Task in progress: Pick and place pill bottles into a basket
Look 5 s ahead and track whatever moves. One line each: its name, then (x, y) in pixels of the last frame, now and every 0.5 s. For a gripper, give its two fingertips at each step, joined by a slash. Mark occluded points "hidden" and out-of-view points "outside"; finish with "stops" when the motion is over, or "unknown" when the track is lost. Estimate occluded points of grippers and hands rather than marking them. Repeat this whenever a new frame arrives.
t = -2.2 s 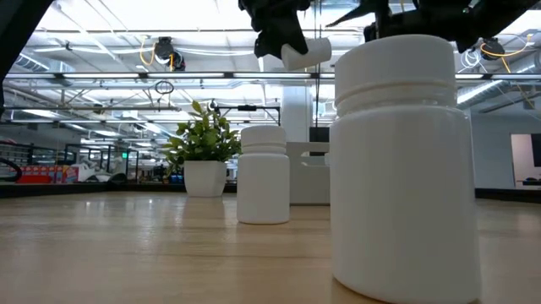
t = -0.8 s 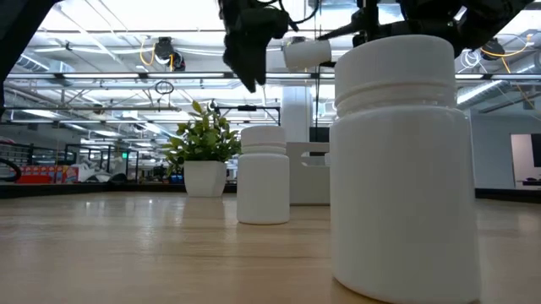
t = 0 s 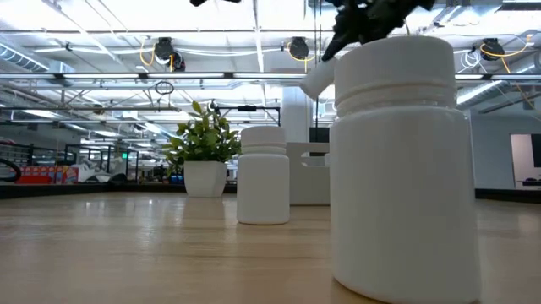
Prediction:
white pill bottle: (320, 78) (320, 112) (321, 146) hidden hidden hidden hidden hidden hidden hidden hidden
robot's left gripper: outside outside outside outside outside outside outside outside (212, 2)/outside (234, 10)/outside (252, 23)/outside
robot's right gripper: (322, 52)/(330, 66) (310, 86)/(318, 96) (318, 127)/(323, 132) (319, 146)/(322, 149) (321, 154)/(322, 157) (320, 154)/(321, 158) (320, 154)/(322, 159) (319, 139)/(322, 145) (302, 70)/(313, 85) outside outside

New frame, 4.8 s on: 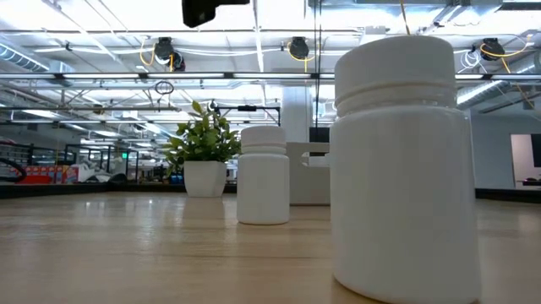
white pill bottle: (263, 175) (263, 175) (263, 175) (263, 175) (263, 175) (263, 175) (263, 175) (264, 175) (262, 174) (268, 170) (294, 174)
robot's left gripper: (250, 0)/outside (251, 55)/(253, 2) (259, 69)/(260, 24) (266, 104)/(263, 69) (273, 120)/(272, 93) (277, 131)/(277, 107) (274, 161)/(274, 144) (274, 165)/(274, 153) (278, 163)/(281, 152) (279, 118)/(284, 105) (281, 69)/(284, 61)

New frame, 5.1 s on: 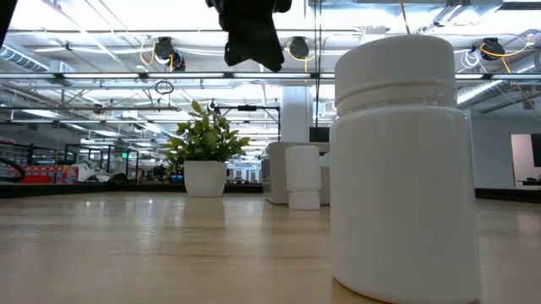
white pill bottle: (303, 177) (306, 177) (306, 177) (306, 177) (307, 176) (310, 158) (313, 72) (311, 15) hidden hidden hidden
robot's left gripper: (281, 68)/(283, 62) (284, 112)/(292, 94) (288, 179)/(321, 159) (292, 178)/(334, 153) (299, 175)/(329, 158) (304, 166)/(326, 149) (305, 77)/(323, 52) outside outside outside outside
robot's right gripper: outside outside outside outside outside outside outside outside/(383, 2) outside outside outside

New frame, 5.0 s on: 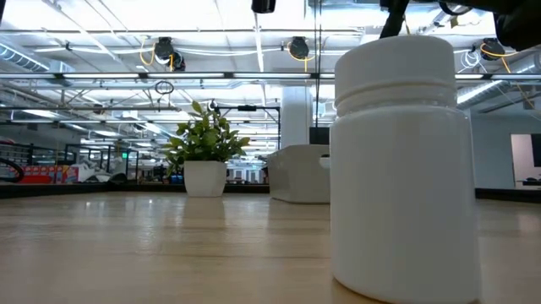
robot's left gripper: outside (259, 3)/outside (206, 29)/(220, 1) (205, 28)/(221, 2) (204, 25)/(221, 0) (205, 25)/(222, 0) (209, 22)/outside stops
robot's right gripper: outside outside outside (306, 42)/(314, 55) (300, 86)/(308, 95) (294, 121)/(301, 127) (291, 128)/(297, 133) (291, 143)/(297, 147) (298, 158)/(304, 161) (294, 157)/(301, 161) (293, 155)/(302, 160)

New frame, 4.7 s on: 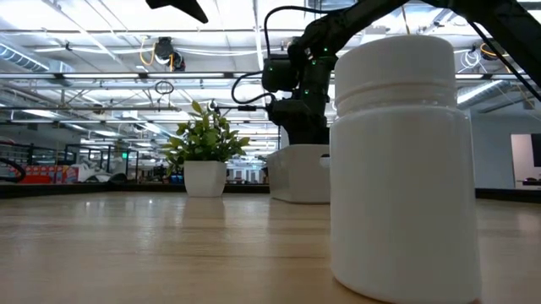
robot's left gripper: (210, 23)/outside (210, 23)/outside (210, 23)/outside outside outside outside outside (364, 48)/outside (361, 53)/outside (361, 88)/outside (345, 158)/(529, 31)
robot's right gripper: (292, 156)/(302, 162) (293, 147)/(302, 152) (296, 79)/(305, 91) outside/(327, 7) outside outside outside outside stops

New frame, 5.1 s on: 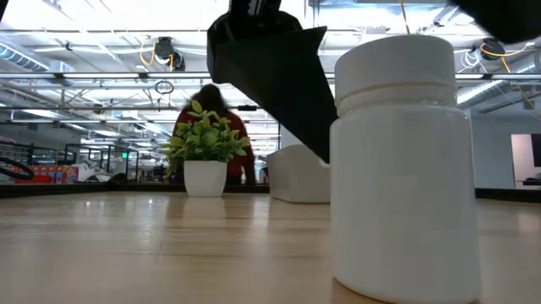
white pill bottle: (403, 171) (403, 171) (402, 171) (400, 170) (408, 169) (432, 168) (397, 148) (347, 124) (316, 106) (302, 107) (297, 109)
robot's left gripper: (344, 159)/(536, 27) (358, 154)/(495, 72) (418, 125)/(508, 63) (381, 148)/outside (353, 154)/(487, 56) (375, 144)/(453, 91) (368, 143)/(423, 104) (332, 112)/(360, 91) (302, 102)/(318, 91) (288, 97)/(300, 91) (295, 102)/(306, 96)

